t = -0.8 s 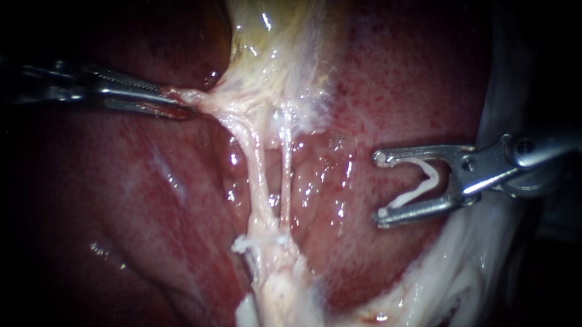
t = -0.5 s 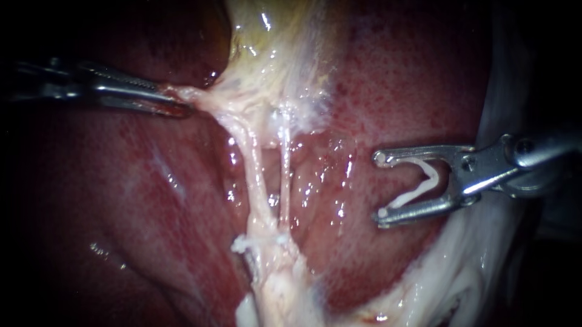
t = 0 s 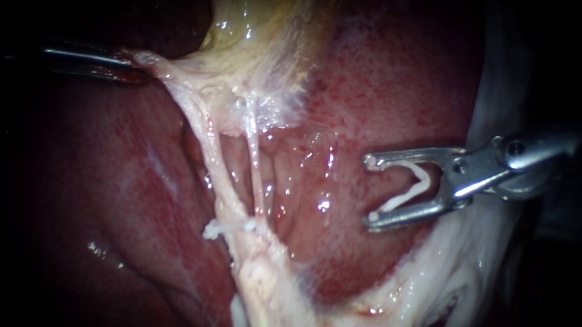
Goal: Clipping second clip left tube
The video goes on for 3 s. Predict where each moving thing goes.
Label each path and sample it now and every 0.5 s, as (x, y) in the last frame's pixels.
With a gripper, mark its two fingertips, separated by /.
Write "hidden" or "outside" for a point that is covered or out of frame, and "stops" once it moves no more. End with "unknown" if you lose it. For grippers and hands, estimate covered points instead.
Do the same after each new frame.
white surgical clip: (400, 187) (304, 221) (281, 223) (259, 226) (236, 229) (231, 234) (227, 239)
left gripper: (153, 60)/(150, 80) (156, 64)/(155, 84) (159, 65)/(156, 85) (161, 67)/(158, 86) (163, 68)/(160, 87) stops
right gripper: (366, 162)/(367, 223) (272, 201)/(274, 257) (249, 206)/(251, 258) (226, 210)/(228, 259) (204, 215)/(205, 261) (198, 229)/(199, 263) (194, 240)/(195, 265)

